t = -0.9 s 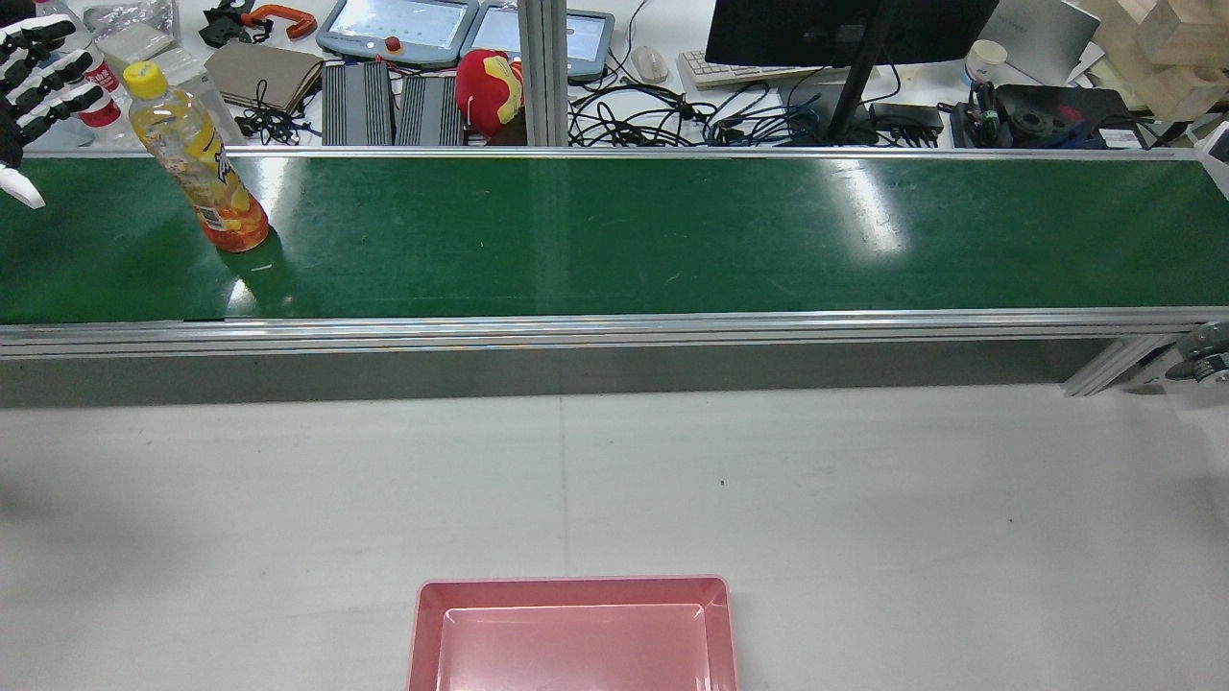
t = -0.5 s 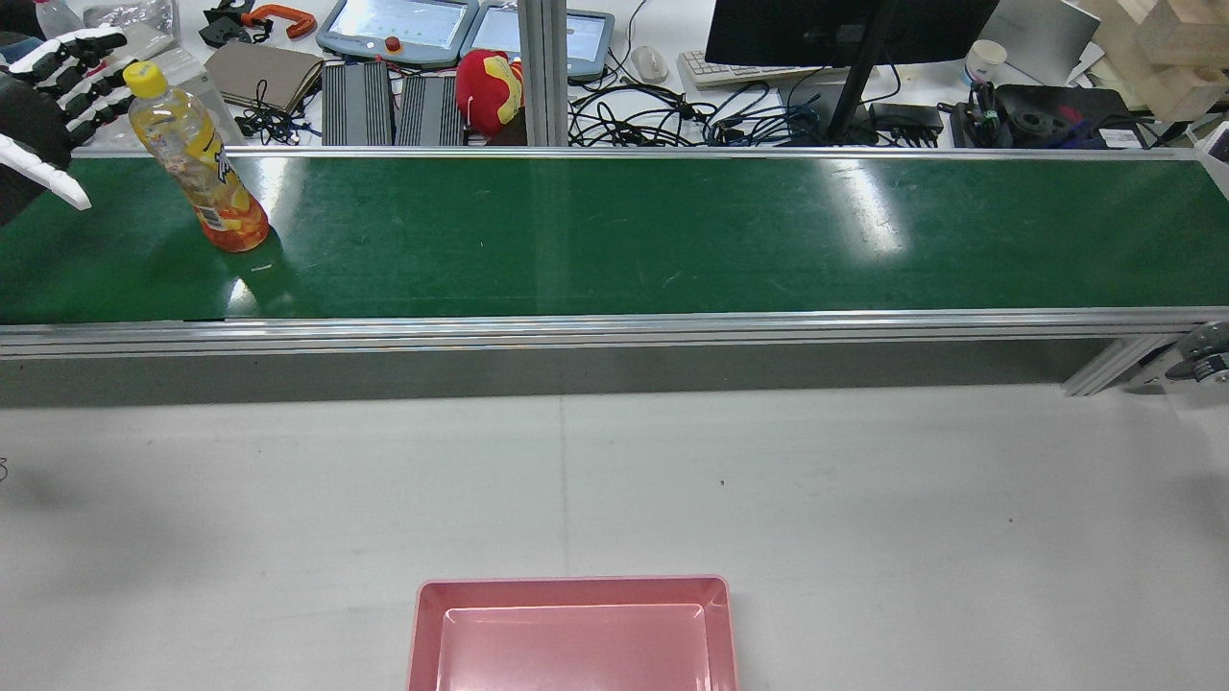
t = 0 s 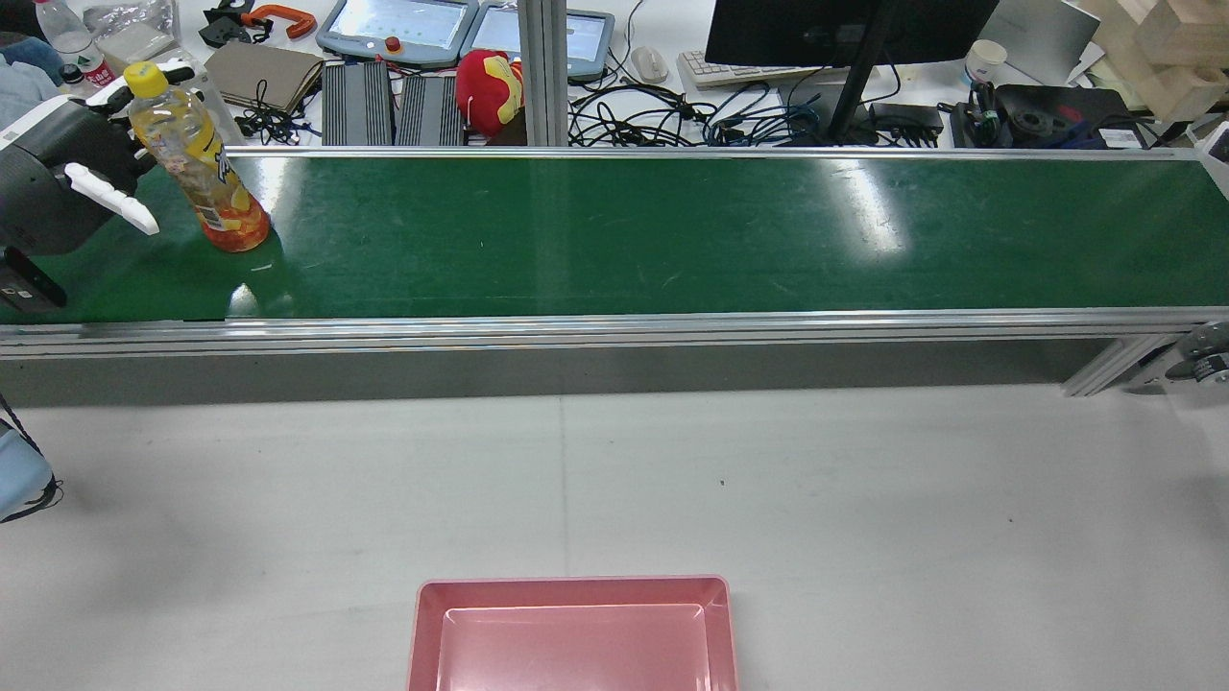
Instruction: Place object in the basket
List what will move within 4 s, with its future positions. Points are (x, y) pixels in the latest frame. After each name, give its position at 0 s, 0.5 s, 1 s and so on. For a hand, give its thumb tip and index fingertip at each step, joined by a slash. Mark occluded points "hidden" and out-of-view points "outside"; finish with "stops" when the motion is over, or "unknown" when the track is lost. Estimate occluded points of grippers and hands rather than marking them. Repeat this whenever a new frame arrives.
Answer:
drink bottle with yellow cap: (198, 163) (209, 159) (214, 157) (280, 185) (412, 283) (537, 511) (559, 604) (547, 653) (538, 689)
black and white robot hand: (154, 230)/(192, 71) (220, 171)/(247, 71) (248, 145)/(265, 95) (310, 182)/(327, 151) (438, 300)/(465, 260) (545, 564)/(591, 504) (534, 647)/(630, 567) (484, 671)/(640, 571) (446, 689)/(647, 574)

